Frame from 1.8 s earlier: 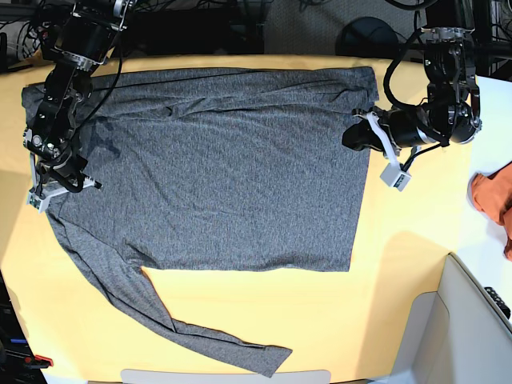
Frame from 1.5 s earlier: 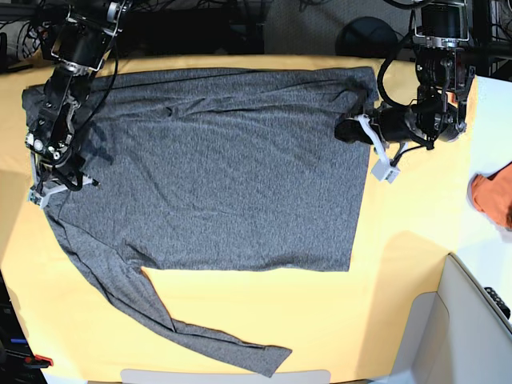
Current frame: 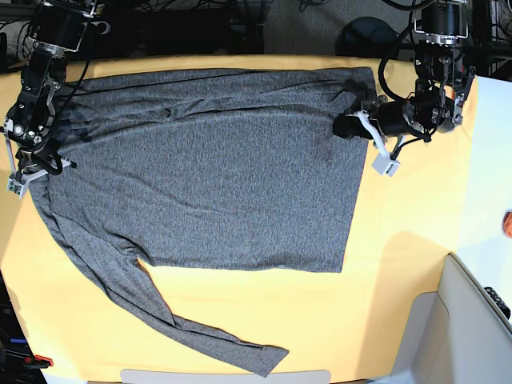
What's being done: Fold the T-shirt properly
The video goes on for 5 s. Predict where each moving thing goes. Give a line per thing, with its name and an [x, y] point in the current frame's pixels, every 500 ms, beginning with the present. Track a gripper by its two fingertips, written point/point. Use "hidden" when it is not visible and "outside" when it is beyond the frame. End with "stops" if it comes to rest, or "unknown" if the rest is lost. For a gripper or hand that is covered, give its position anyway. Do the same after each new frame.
grey long-sleeved T-shirt: [195, 181] [193, 181] [191, 181] [190, 181] [190, 181] [189, 180] [187, 180] [180, 177] [174, 175] stops
robot's right gripper: [51, 160]/[50, 159] [62, 178]/[61, 177] [25, 172]/[25, 172] [16, 178]/[15, 177] [37, 147]/[37, 147] [51, 131]/[51, 130] [36, 125]/[35, 125] [14, 118]/[13, 118] outside outside [26, 95]/[25, 95]

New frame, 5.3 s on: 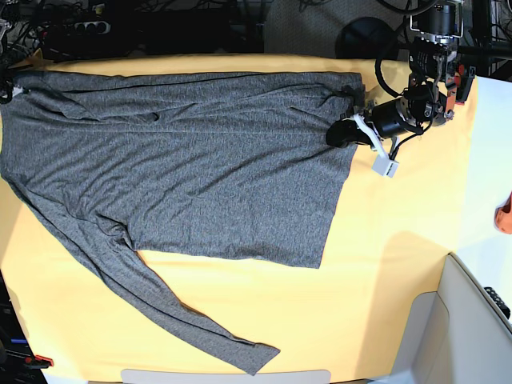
robot's left gripper: [334, 126]/[333, 126] [334, 127]/[333, 126] [336, 130]/[330, 127] [334, 157]/[327, 153] [334, 170]/[327, 167] [348, 192]/[341, 190] [356, 216]/[345, 214] [351, 239]/[336, 237] [342, 242]/[327, 242] [342, 248]/[328, 251] [324, 247]/[310, 251]
robot's right gripper: [8, 89]/[7, 89] [10, 99]/[9, 99] [16, 128]/[16, 128] [22, 145]/[22, 144] [22, 187]/[21, 187] [62, 204]/[62, 204] [72, 224]/[71, 224] [52, 215]/[37, 209] [35, 197]/[23, 187] [15, 176]/[7, 165] [9, 172]/[1, 159]

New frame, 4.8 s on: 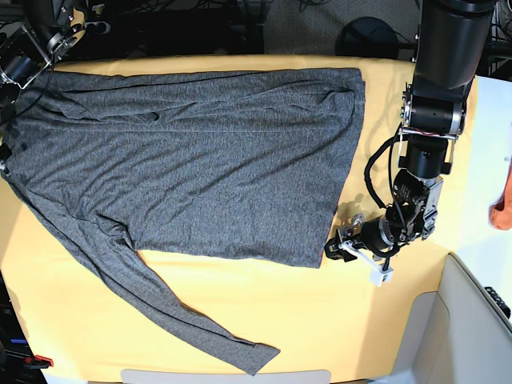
grey long-sleeved T-shirt: [174, 175] [174, 175] [174, 175] [174, 175] [174, 175] [174, 175] [174, 175] [174, 175] [175, 175] [175, 173] [174, 164]
robot's left gripper: [337, 246]/[323, 249] [312, 247]/[298, 251] [300, 246]/[299, 246] [300, 245]/[300, 246] [301, 246]/[300, 246] [300, 245]/[300, 245] [301, 245]/[300, 246] [301, 243]/[300, 243] [301, 243]/[300, 243] [297, 240]/[296, 240] [314, 222]/[313, 223]
robot's right gripper: [6, 169]/outside [9, 171]/[1, 159] [11, 172]/[3, 160] [17, 223]/[1, 208] [37, 216]/[15, 206] [50, 205]/[26, 199] [53, 203]/[38, 199] [48, 201]/[46, 200] [51, 195]/[49, 195] [26, 197]/[24, 196] [18, 189]/[16, 189]

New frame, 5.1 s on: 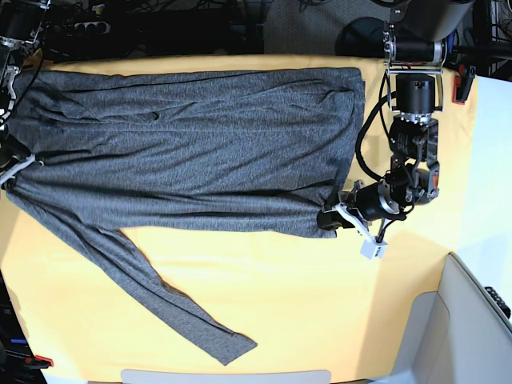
grey long-sleeved T-shirt: [174, 162] [174, 146] [174, 137] stops
robot's left gripper: [320, 224]/[319, 224] [345, 197]/[345, 197] [348, 173]/[348, 173] [345, 150]/[341, 149] [365, 153]/[351, 150] [382, 194]/[366, 188] [381, 193]/[365, 187] [376, 193]/[360, 188] [375, 191]/[359, 186] [375, 191]/[358, 186] [364, 189]/[358, 187]
robot's right gripper: [14, 182]/[12, 182] [6, 156]/[5, 156] [14, 139]/[13, 138] [24, 124]/[16, 123] [22, 147]/outside [19, 215]/outside [85, 267]/[55, 253] [114, 249]/[86, 234] [129, 245]/[99, 234] [135, 243]/[110, 235] [122, 224]/[120, 224]

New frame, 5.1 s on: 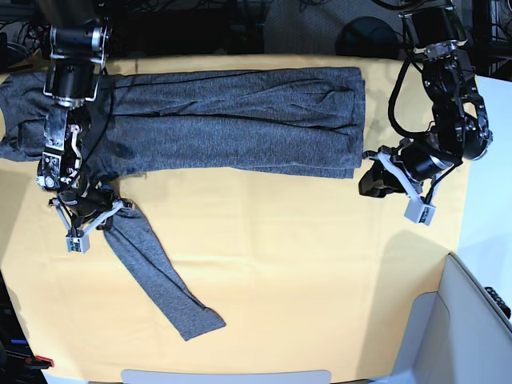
grey long-sleeved T-shirt: [174, 133] [176, 130] [179, 128] stops
robot's left gripper: [365, 189]/[359, 187] [365, 188]/[359, 187] [363, 182]/[357, 180] [363, 181]/[357, 180] [362, 175]/[356, 174] stops
robot's right gripper: [111, 222]/[110, 222] [118, 196]/[116, 196] [185, 142]/[183, 143] [195, 120]/[193, 121] [203, 126]/[169, 149] [162, 198]/[125, 192] [165, 227]/[140, 210] [174, 252]/[152, 233] [191, 250]/[167, 234] [197, 248]/[173, 234] [188, 234]/[187, 233]

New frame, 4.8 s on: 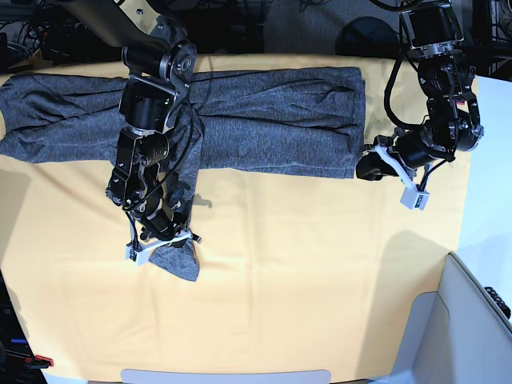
robot's left gripper: [361, 173]/[356, 172] [362, 173]/[357, 173] [362, 173]/[357, 172] [374, 180]/[368, 179] [382, 182]/[372, 180] [395, 182]/[385, 180] [418, 146]/[404, 146] [394, 119]/[383, 120] [349, 118]/[339, 119] [325, 111]/[315, 110] [320, 114]/[319, 114]
robot's right gripper: [188, 235]/[187, 234] [262, 226]/[260, 226] [328, 172]/[327, 173] [329, 140]/[328, 141] [342, 113]/[324, 126] [362, 113]/[337, 135] [289, 175]/[258, 186] [189, 187]/[163, 176] [113, 170]/[93, 152] [110, 167]/[90, 149] [97, 165]/[78, 146]

